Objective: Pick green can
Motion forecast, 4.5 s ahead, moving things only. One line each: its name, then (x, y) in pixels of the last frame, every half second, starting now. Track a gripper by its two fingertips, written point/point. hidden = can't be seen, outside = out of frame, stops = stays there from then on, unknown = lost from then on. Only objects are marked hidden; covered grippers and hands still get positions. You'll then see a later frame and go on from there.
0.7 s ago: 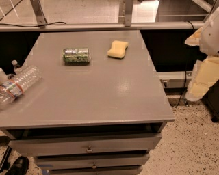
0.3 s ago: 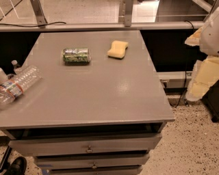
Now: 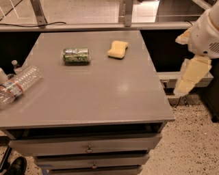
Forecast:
green can: (76, 56) (76, 56) (76, 56) (76, 56) (76, 56) (76, 56) (76, 56) (77, 53) (78, 50) (78, 49)
robot gripper: (178, 94)/(177, 40) (143, 78)/(144, 33) (115, 65)/(118, 26) (98, 61)/(103, 24) (87, 63)/(92, 29) (79, 68)/(85, 36) (76, 67)/(81, 43) (77, 62)/(80, 44) (79, 59)/(81, 44) (80, 58)/(83, 43)

